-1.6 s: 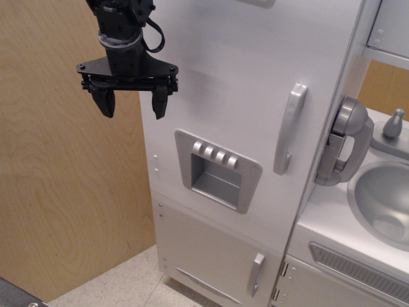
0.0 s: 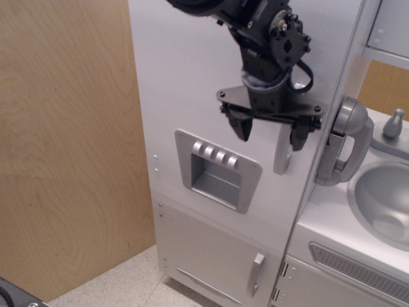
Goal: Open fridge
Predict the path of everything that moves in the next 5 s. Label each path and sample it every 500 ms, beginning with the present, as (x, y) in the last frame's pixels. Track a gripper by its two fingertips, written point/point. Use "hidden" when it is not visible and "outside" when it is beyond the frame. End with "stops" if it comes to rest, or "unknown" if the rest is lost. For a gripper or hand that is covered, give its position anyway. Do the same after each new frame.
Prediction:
white fridge door with dispenser: (233, 107) (233, 107) (230, 109) (219, 115) (207, 121) (203, 123) (203, 123) (203, 123) (186, 130) (166, 138) (118, 146)
black two-finger gripper: (245, 141)/(296, 150) (261, 135)/(300, 143) (265, 144)/(289, 150) (232, 152)/(258, 160) (192, 158)/(232, 171) (179, 177)/(238, 198) (241, 205)/(299, 238) (293, 201)/(350, 234) (259, 193)/(315, 225) (219, 197)/(275, 229) (135, 198)/(186, 233)

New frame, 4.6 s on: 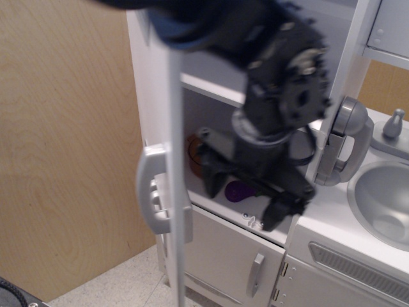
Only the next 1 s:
white fridge door with dispenser: (162, 139) (103, 145) (73, 132)
black two-finger gripper: (212, 198)/(267, 230) (118, 194)/(168, 228) (50, 156)/(96, 182)

